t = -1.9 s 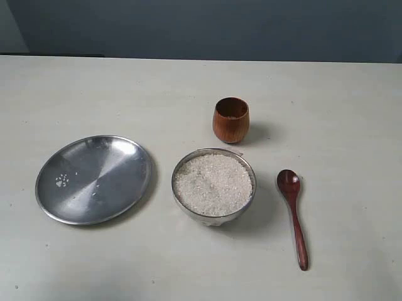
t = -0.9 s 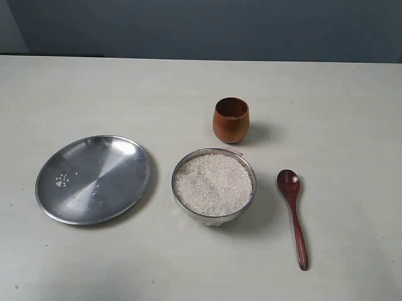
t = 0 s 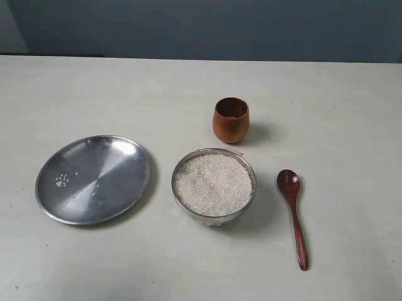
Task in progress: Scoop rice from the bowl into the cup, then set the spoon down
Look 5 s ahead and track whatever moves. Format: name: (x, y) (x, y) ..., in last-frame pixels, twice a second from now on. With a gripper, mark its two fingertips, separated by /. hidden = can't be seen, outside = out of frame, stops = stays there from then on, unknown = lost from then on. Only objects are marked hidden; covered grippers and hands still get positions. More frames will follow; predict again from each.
robot's right gripper: outside outside outside outside outside outside (372, 126)/(372, 126) (319, 208)/(320, 208) (303, 228)/(322, 226) (291, 234)/(311, 231) (294, 236)/(313, 232)

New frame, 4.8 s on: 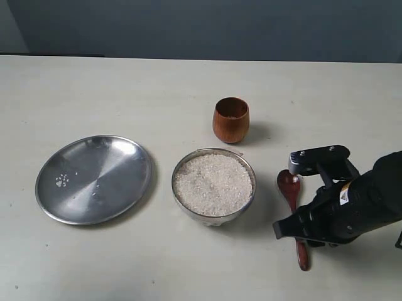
dark red wooden spoon: (294, 217) (294, 217) (294, 217) (295, 217) (296, 217) (294, 217) (321, 211) (312, 204) (308, 201) (304, 202) (298, 205)
robot's right gripper: (293, 235)/(313, 232) (294, 238)/(314, 234) (295, 241)/(314, 238) (292, 241)/(312, 239) (289, 240)/(309, 238) (294, 241)/(304, 240) (329, 234)/(338, 229) (319, 222)/(327, 216) (318, 234)/(337, 221) (311, 235)/(330, 224) (285, 227)/(304, 219)

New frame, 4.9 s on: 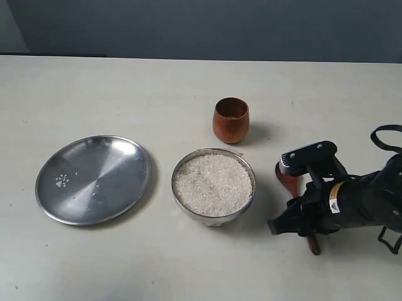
dark red wooden spoon: (298, 205) (298, 204) (299, 203) (297, 202) (303, 176) (305, 144) (278, 161) (242, 185) (234, 188) (229, 191) (236, 187)
robot's right gripper: (286, 228)/(305, 220) (285, 226)/(305, 220) (302, 244)/(323, 238) (302, 238)/(312, 235) (308, 205)/(319, 203) (323, 169)/(333, 161) (314, 186)/(320, 175) (292, 193)/(295, 180) (270, 215)/(273, 202) (255, 219)/(261, 206) (278, 205)/(284, 193)

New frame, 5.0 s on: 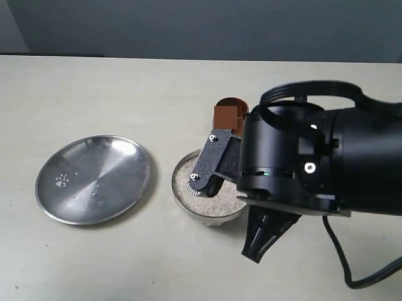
dark red wooden spoon: (236, 187) (232, 189) (228, 192) (225, 194) (226, 193) (222, 195) (215, 196) (229, 187) (251, 180) (256, 129) (250, 100)
robot's right gripper: (278, 205)/(284, 193) (268, 227)/(273, 214) (256, 228)/(262, 216) (246, 233)/(254, 222) (242, 230)/(251, 221) (238, 230)/(248, 221) (225, 230)/(236, 223) (254, 239)/(265, 233) (258, 214)/(269, 210) (261, 159)/(272, 156) (255, 127)/(265, 123)

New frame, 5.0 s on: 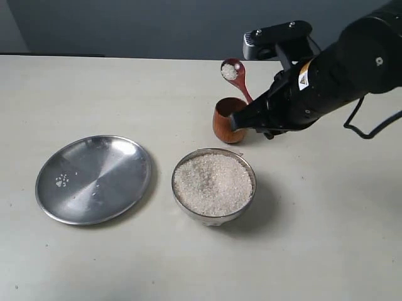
dark red wooden spoon: (250, 100) (256, 110) (262, 118) (269, 118) (269, 118) (268, 115) (262, 111) (179, 118) (97, 154) (100, 171) (98, 172)
robot's right gripper: (255, 127)/(265, 123) (265, 141)/(275, 136) (270, 140)/(278, 135) (281, 139)/(289, 133) (283, 138)/(291, 131) (279, 138)/(285, 129) (284, 134)/(291, 125) (146, 156)/(156, 150) (106, 183)/(116, 178) (107, 198)/(117, 193) (92, 176)/(112, 167)

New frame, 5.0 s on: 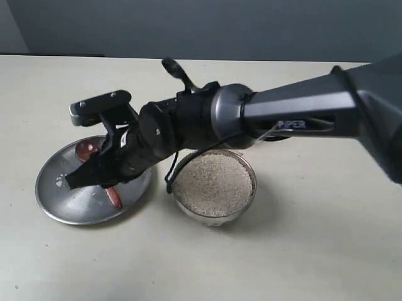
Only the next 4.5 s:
robot's right gripper: (92, 176)/(112, 167) (123, 104)/(124, 103) (164, 76)/(164, 76) (235, 96)/(235, 96) (290, 146)/(290, 146) (316, 156)/(316, 156) (329, 147)/(329, 147) outside outside (390, 198)/(390, 198)

